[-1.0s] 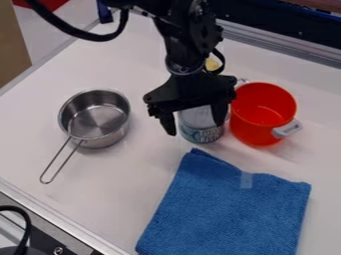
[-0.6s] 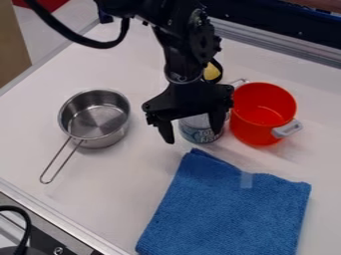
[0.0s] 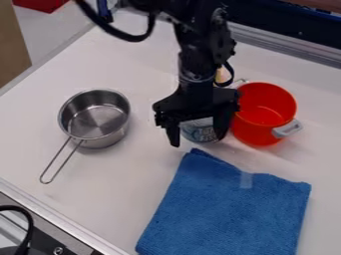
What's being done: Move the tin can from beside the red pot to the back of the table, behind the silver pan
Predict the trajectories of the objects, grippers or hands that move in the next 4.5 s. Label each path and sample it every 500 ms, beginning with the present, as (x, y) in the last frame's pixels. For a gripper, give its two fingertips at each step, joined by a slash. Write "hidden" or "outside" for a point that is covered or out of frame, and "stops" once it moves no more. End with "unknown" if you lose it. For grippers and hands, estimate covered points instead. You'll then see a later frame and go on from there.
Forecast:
tuna tin can: (202, 121) (199, 116) (190, 105) (177, 95) (164, 84) (155, 74) (151, 68) stops
black robot gripper: (176, 146)/(221, 139) (178, 146)/(221, 138) (176, 137)/(215, 126) (166, 126)/(203, 115) (153, 109)/(189, 99) (145, 97)/(179, 90) (144, 90)/(177, 83) (144, 97)/(178, 89) (156, 111)/(195, 104) (168, 125)/(213, 118)

